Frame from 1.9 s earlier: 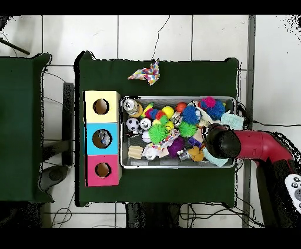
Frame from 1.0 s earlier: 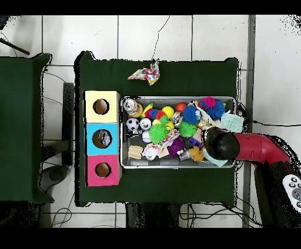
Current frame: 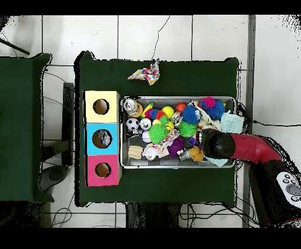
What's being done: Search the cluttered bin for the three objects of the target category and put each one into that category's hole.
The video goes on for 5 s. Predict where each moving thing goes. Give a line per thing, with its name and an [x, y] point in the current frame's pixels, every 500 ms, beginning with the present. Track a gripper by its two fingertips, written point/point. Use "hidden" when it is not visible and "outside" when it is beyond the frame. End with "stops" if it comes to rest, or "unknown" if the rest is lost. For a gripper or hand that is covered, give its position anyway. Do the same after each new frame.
gripper: [202, 133]/[211, 132] [201, 131]/[210, 130] [208, 128]/[208, 128] [208, 127]/[208, 127] [201, 122]/[201, 122] [177, 111]/[177, 111] [178, 111]/[178, 111] [206, 118]/[206, 118] [217, 125]/[217, 125] [208, 124]/[217, 125] [208, 120]/[218, 121]

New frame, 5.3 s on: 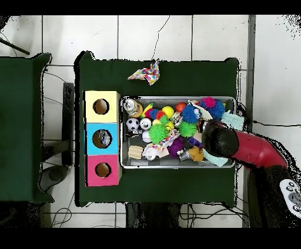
cream cloth: [207, 120] [207, 120] [207, 120] [207, 119] [206, 118] [206, 117] [202, 115] [194, 112] [189, 110] [186, 109] [176, 107]
blue spiky ball: [215, 109] [215, 109] [215, 109] [215, 109] [215, 109] [215, 109] [214, 110] [211, 112] [209, 112] stops
blue spiky ball with eyes: [191, 114] [191, 114] [191, 114] [191, 114] [190, 113] [189, 113] [188, 112] [183, 110] [179, 108] [179, 109] hidden
gripper: [207, 121]/[217, 122] [212, 124]/[221, 126] [215, 128]/[224, 130] [208, 125]/[216, 127] [206, 121]/[213, 122] [207, 118]/[207, 118] [203, 117]/[203, 117] [188, 113]/[188, 113] [190, 108]/[190, 108] [187, 105]/[187, 105] [177, 104]/[177, 104]

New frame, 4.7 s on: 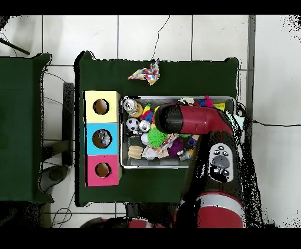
cream cloth: [183, 109] [171, 106] [166, 101] [165, 97] [171, 90] [180, 86] [180, 84] [178, 81] [175, 77] stops
blue spiky ball with eyes: [179, 109] hidden hidden hidden hidden [185, 110] [185, 110] [185, 110] [185, 110] [185, 110] hidden
gripper: [184, 105]/[184, 105] [175, 103]/[175, 103] [176, 97]/[176, 97] [181, 92]/[181, 92] [182, 84]/[182, 84] [193, 82]/[193, 82] [191, 75]/[191, 75] [181, 75]/[190, 74] [178, 75]/[188, 75] [180, 79]/[190, 79] [178, 87]/[188, 87]

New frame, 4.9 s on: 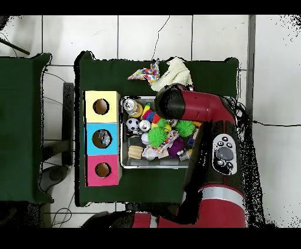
gripper: [179, 86]/[189, 85] [180, 90]/[190, 89] [194, 94]/[205, 95] [200, 97]/[210, 98] [197, 94]/[207, 95] [196, 93]/[206, 94] [192, 91]/[202, 92] [201, 91]/[211, 93] [212, 99]/[222, 102] [208, 98]/[218, 101] [209, 99]/[218, 102]

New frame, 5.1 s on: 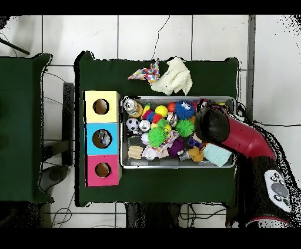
blue spiky ball: hidden hidden [209, 113] [209, 114] [209, 114] [209, 114] [203, 111] [198, 109] [202, 109] [194, 106] [187, 102]
multicolored pom-pom toy: [200, 106] [200, 106] [200, 107] [201, 107] [201, 107] [201, 107] [191, 104] [189, 101] [192, 102] [182, 102] [174, 102]
gripper: [209, 100]/[218, 103] [207, 105]/[216, 108] [203, 102]/[211, 105] [204, 104]/[212, 106] [207, 104]/[207, 104] [207, 104]/[207, 104] [193, 104]/[193, 104] [198, 98]/[198, 98] [199, 100]/[199, 100] [187, 99]/[187, 99] [178, 101]/[178, 101]

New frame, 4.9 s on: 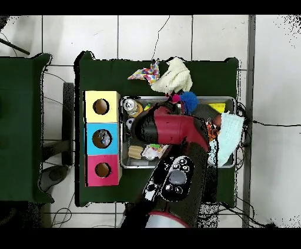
blue spiky ball: [188, 102] [186, 101] [189, 107] [184, 109] [175, 109] [168, 109] [166, 109] [171, 110] [172, 112] [171, 113] [170, 113]
multicolored pom-pom toy: [174, 102] [174, 102] [179, 104] [176, 105] [167, 105] [159, 106] [158, 106] [162, 108] [176, 118] [186, 124] hidden
gripper: [179, 100]/[179, 100] [179, 100]/[179, 100] [186, 101]/[186, 101] [184, 103]/[184, 103] [171, 104]/[171, 104] [165, 104]/[166, 104] [165, 105]/[165, 105] [168, 105]/[168, 105] [165, 104]/[174, 103] [166, 101]/[175, 100] [199, 92]/[209, 95]

